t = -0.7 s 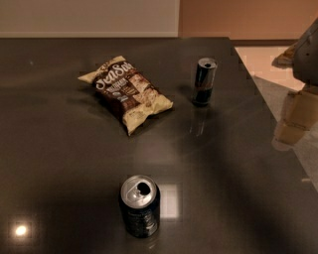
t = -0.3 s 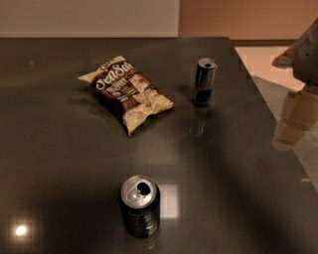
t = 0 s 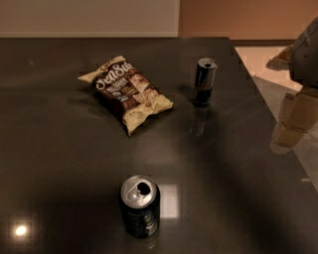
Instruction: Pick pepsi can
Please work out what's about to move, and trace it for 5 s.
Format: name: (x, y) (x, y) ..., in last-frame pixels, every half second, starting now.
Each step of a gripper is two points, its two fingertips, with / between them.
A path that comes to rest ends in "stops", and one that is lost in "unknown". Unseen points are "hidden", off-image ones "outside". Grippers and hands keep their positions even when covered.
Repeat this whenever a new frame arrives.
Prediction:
dark blue Pepsi can: (140, 206) (140, 206) (140, 206) (140, 206) (140, 206) (140, 206) (140, 206) (139, 205) (138, 200) (142, 181) (146, 150)
robot gripper: (267, 66)/(275, 151) (239, 81)/(258, 169) (208, 99)/(235, 192) (178, 118)/(210, 216) (155, 133)/(188, 236) (138, 140)/(174, 245) (124, 147)/(162, 252) (115, 166)/(142, 245) (113, 179)/(128, 226) (117, 161)/(130, 203) (120, 128)/(134, 170)

